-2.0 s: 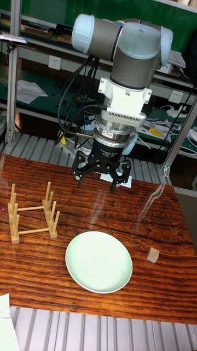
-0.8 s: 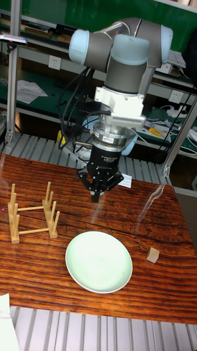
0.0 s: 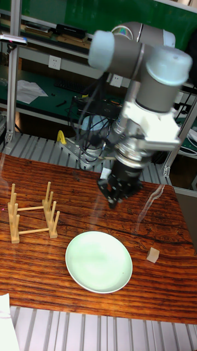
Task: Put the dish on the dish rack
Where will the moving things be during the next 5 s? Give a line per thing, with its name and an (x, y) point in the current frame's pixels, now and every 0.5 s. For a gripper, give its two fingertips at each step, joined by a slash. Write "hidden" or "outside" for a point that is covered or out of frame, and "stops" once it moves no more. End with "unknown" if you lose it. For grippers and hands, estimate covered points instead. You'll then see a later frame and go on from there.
black two-finger gripper: (111, 208)/(114, 208) (121, 227)/(124, 227) (130, 244)/(133, 244) (131, 249)/(133, 249) (128, 248)/(130, 248) (128, 248)/(130, 248) (129, 249)/(132, 249) (128, 250)/(131, 250) (126, 251)/(128, 251) (123, 250)/(125, 250) (121, 248)/(124, 248)

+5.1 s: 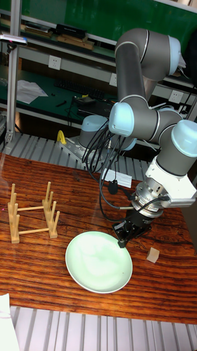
black two-finger gripper: (121, 247)/(123, 247) (114, 243)/(117, 243) (113, 242)/(116, 242) (115, 243)/(118, 243) (118, 245)/(121, 245) (118, 248)/(124, 246) (117, 250)/(128, 248) (122, 253)/(133, 251) (124, 257)/(134, 256) (125, 259)/(131, 258) (123, 258)/(127, 257)

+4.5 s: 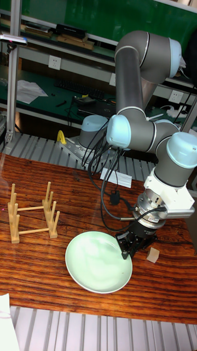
pale green dish: (99, 262) (96, 262) (93, 262) (89, 259) (84, 255) (81, 256) (82, 260) (82, 265) (82, 267) (85, 269) (87, 272)
black two-finger gripper: (125, 259)/(131, 258) (123, 258)/(127, 257) (121, 256)/(124, 256) (117, 252)/(120, 251) (112, 248)/(116, 247) (110, 247)/(113, 247) (110, 251)/(113, 250) (110, 255)/(113, 254) (110, 256)/(113, 255) (112, 258)/(115, 257) (115, 260)/(117, 260)

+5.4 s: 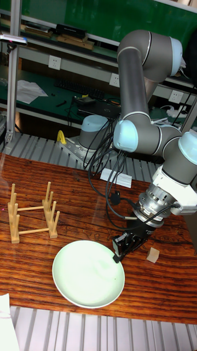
black two-finger gripper: (116, 262)/(119, 262) (117, 263)/(120, 263) (117, 264)/(120, 263) (116, 263)/(121, 262) (115, 262)/(121, 260) (113, 260)/(119, 257) (106, 254)/(108, 249) (94, 259)/(93, 250) (90, 257)/(87, 247) (86, 250)/(83, 240) (84, 249)/(81, 240)

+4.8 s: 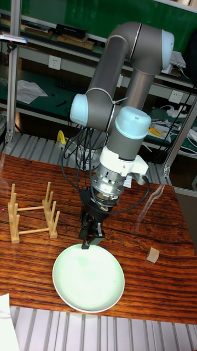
pale green dish: (89, 278) (89, 278) (89, 278) (89, 278) (87, 273) (85, 267) (80, 257) (72, 243) (65, 228) (60, 223) (61, 227)
black two-finger gripper: (85, 249)/(82, 239) (84, 249)/(81, 241) (82, 249)/(81, 243) (81, 250)/(80, 246) (81, 243)/(81, 239) (82, 234)/(82, 231) (80, 225)/(80, 222) (77, 212)/(77, 209) (74, 199)/(75, 197) (71, 195)/(71, 192) (72, 198)/(72, 196)

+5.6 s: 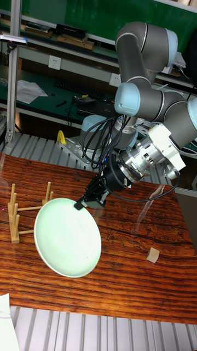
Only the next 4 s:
pale green dish: (68, 238) (74, 243) (80, 246) (86, 237) (91, 228) (94, 218) (96, 208) (96, 199) (96, 191)
black two-finger gripper: (77, 208)/(77, 205) (82, 213)/(82, 210) (87, 216)/(88, 213) (92, 206)/(92, 204) (96, 197)/(96, 195) (99, 188)/(99, 185) (102, 178)/(102, 175) (102, 170)/(102, 168) (102, 162)/(102, 161)

